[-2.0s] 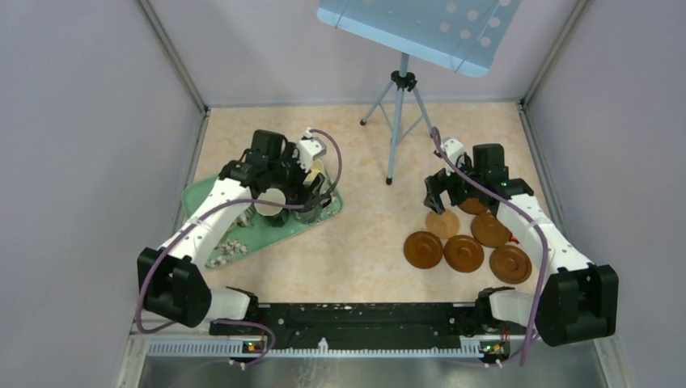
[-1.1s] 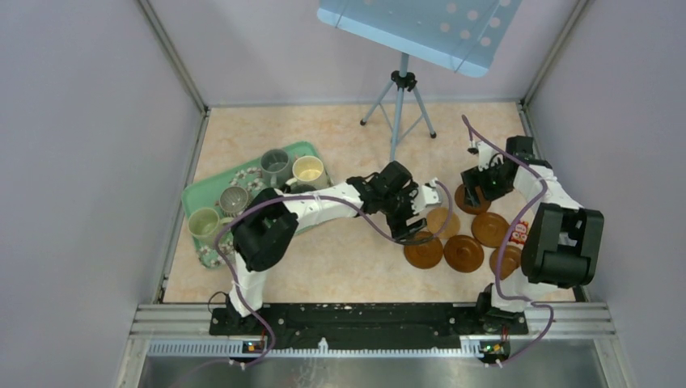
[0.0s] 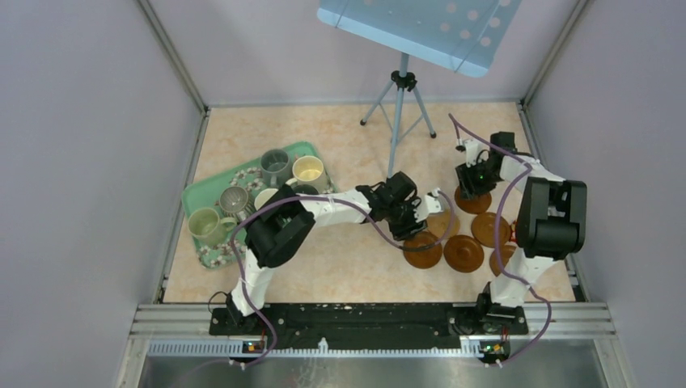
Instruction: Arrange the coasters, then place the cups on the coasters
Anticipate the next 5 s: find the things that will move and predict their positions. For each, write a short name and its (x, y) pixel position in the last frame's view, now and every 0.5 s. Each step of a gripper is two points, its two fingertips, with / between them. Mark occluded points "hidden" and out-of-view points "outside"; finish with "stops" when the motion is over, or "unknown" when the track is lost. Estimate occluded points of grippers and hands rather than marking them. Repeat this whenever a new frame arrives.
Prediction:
dark brown wooden coaster: (422, 250) (414, 249) (411, 248) (396, 247) (390, 247) stops
dark brown wooden coaster: (473, 198) (459, 193) (442, 192) (427, 194) (416, 200) stops
light tan coaster: (442, 223) (442, 223) (442, 223) (442, 223) (442, 223) (442, 222) (444, 216) (449, 188) (450, 174) stops
robot's left gripper: (410, 226)/(412, 238) (399, 223)/(404, 242) (400, 225)/(404, 240) (378, 225)/(383, 240) (370, 216)/(377, 234) (380, 201)/(388, 221) (380, 203)/(388, 224) (378, 206)/(386, 227) (377, 206)/(385, 228) (375, 205)/(385, 228) (371, 207)/(380, 231)
robot's right gripper: (460, 197)/(470, 193) (446, 194)/(455, 189) (428, 192)/(436, 187) (414, 196)/(421, 191) (409, 203)/(419, 193) (437, 211)/(448, 203) (441, 215)/(450, 209) (449, 182)/(457, 177) (450, 168)/(459, 164) (448, 166)/(459, 161) (488, 189)/(506, 182)

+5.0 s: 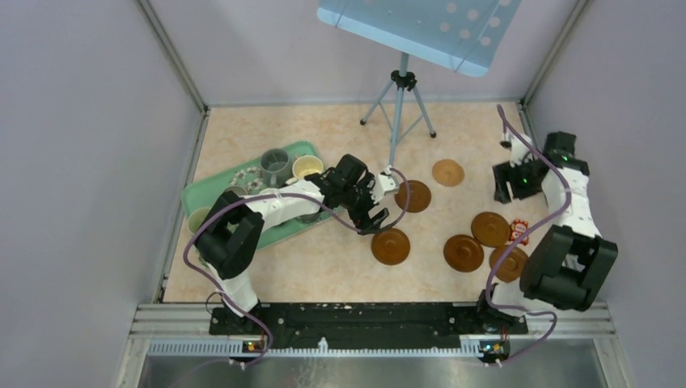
dark brown wooden coaster: (490, 229) (490, 229) (490, 229) (486, 223) (480, 213) (478, 210) (477, 209) (477, 209) (477, 209) (474, 207) (471, 207)
dark brown wooden coaster: (510, 264) (510, 264) (510, 264) (510, 264) (510, 264) (510, 264) (510, 264) (511, 261) (513, 252) (511, 226) (507, 199)
small red and white figure: (519, 232) (519, 232) (519, 232) (519, 232) (519, 232) (519, 232) (519, 232) (518, 229) (515, 220) (512, 197) (510, 174)
robot's left gripper: (371, 207)/(379, 232) (368, 211)/(376, 235) (365, 212)/(374, 236) (364, 210)/(373, 234) (361, 208)/(371, 230) (360, 208)/(371, 230) (360, 207)/(370, 230) (358, 209)/(368, 232) (357, 208)/(367, 231) (353, 209)/(364, 230) (351, 207)/(363, 227)
robot's right gripper: (495, 199)/(513, 192) (494, 228)/(507, 222) (487, 228)/(498, 224) (482, 219)/(492, 215) (468, 203)/(476, 199) (465, 202)/(475, 198) (513, 222)/(526, 219) (515, 255)/(527, 254) (514, 241)/(526, 241) (510, 214)/(521, 214) (502, 186)/(515, 186)

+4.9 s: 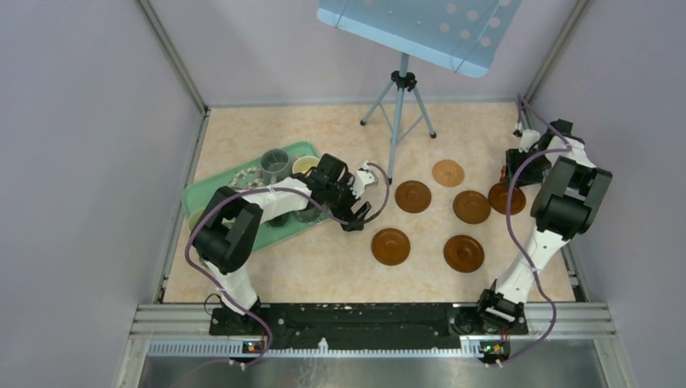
dark brown wooden coaster: (390, 247) (390, 247) (390, 247) (390, 247) (390, 247) (390, 247) (385, 247) (377, 247) stops
dark brown wooden coaster: (507, 198) (504, 201) (516, 233) (517, 242) (518, 251) stops
dark brown wooden coaster: (463, 253) (463, 253) (463, 253) (463, 253) (463, 253) (463, 253) (461, 251) (448, 248) (443, 247) stops
robot's left gripper: (351, 207)/(363, 227) (352, 206)/(364, 226) (351, 209)/(362, 230) (361, 220)/(369, 244) (375, 216)/(383, 240) (377, 223)/(382, 240) (369, 225)/(373, 240) (360, 225)/(364, 241) (363, 225)/(368, 241) (368, 217)/(374, 233) (370, 211)/(376, 227)
robot's right gripper: (503, 186)/(515, 186) (510, 202)/(521, 200) (524, 236)/(535, 233) (525, 253)/(539, 249) (495, 237)/(508, 230) (472, 252)/(483, 244) (459, 243)/(467, 235) (446, 240)/(452, 232) (441, 240)/(447, 231) stops

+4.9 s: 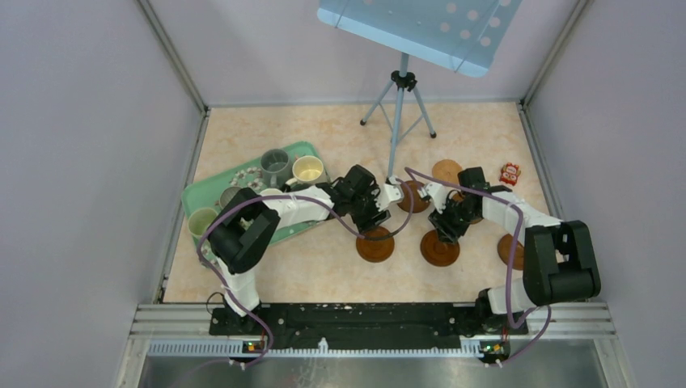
robot's left gripper: (370, 211)/(376, 228) (371, 210)/(379, 234) (356, 203)/(366, 227) (348, 204)/(359, 226) (347, 204)/(358, 227) (341, 201)/(353, 224) (338, 198)/(350, 220) (334, 195)/(348, 216) (330, 192)/(345, 212) (322, 186)/(339, 204) (292, 169)/(312, 182)
robot's right gripper: (439, 241)/(444, 232) (442, 246)/(452, 232) (503, 241)/(521, 233) (515, 247)/(531, 240) (515, 252)/(530, 245) (514, 246)/(530, 237) (468, 202)/(482, 192) (448, 192)/(464, 184) (448, 185)/(463, 179) (448, 184)/(464, 179) (406, 196)/(416, 181)

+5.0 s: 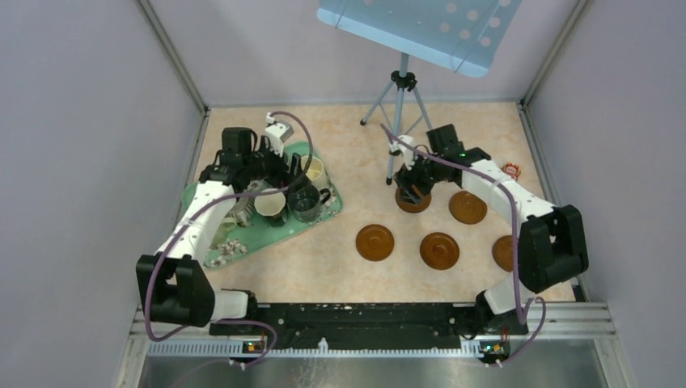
dark grey-green mug: (307, 203) (307, 203) (307, 203) (303, 206) (303, 206) (305, 203) (325, 191) (367, 189) (429, 173) (448, 166) (456, 160)
robot's left gripper: (290, 168)/(310, 181) (258, 167)/(281, 171) (253, 168)/(275, 170) stops
robot's right gripper: (399, 199)/(408, 184) (345, 201)/(346, 180) (325, 204)/(321, 184) (321, 212)/(318, 199) (319, 207)/(319, 203) (323, 206)/(323, 202) (328, 196)/(329, 193) (379, 197)/(381, 194) (442, 185)/(445, 183) (456, 178)/(460, 176) (461, 172)/(465, 171)

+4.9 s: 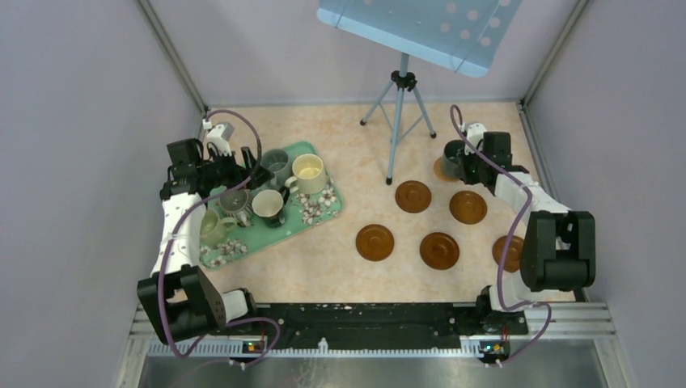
robot's right gripper: (462, 173)/(466, 172) (459, 174)/(462, 173) (458, 173)/(462, 172) (458, 174)/(463, 172) (451, 175)/(471, 168) (428, 164)/(448, 151) (344, 191)/(347, 167) (302, 195)/(295, 171) (290, 207)/(280, 184) (291, 209)/(283, 192) (293, 214)/(287, 200)

